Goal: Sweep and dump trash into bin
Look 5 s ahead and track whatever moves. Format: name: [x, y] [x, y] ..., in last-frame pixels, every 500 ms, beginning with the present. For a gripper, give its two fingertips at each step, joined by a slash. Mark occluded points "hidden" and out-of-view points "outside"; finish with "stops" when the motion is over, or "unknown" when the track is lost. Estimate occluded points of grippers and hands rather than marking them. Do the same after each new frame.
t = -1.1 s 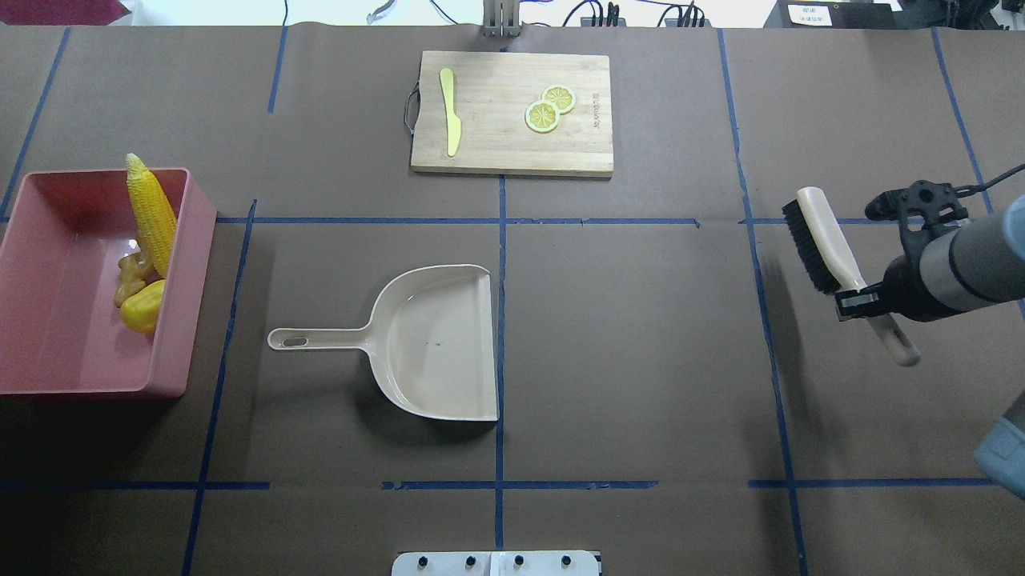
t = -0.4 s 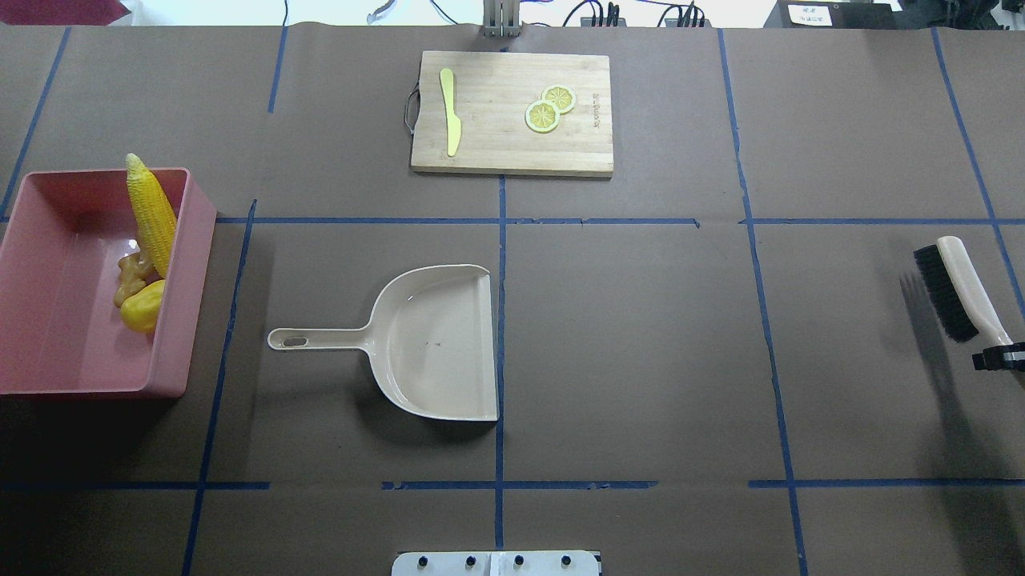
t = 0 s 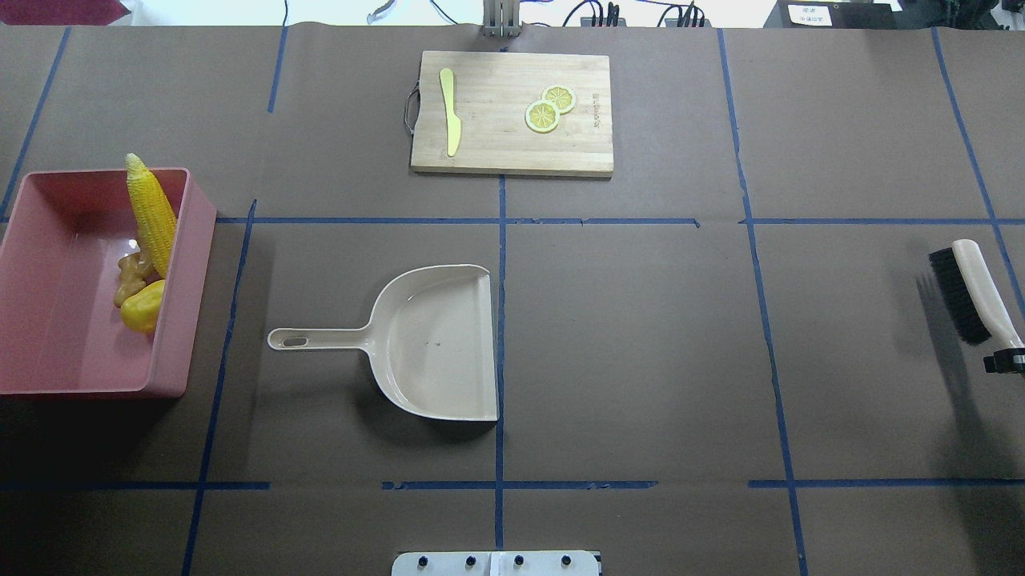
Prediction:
robot's right gripper: [970, 365]/[987, 365] [968, 362]/[984, 361] [955, 357]/[982, 356] [946, 355]/[1001, 354] [1005, 346]/outside outside outside outside outside outside outside

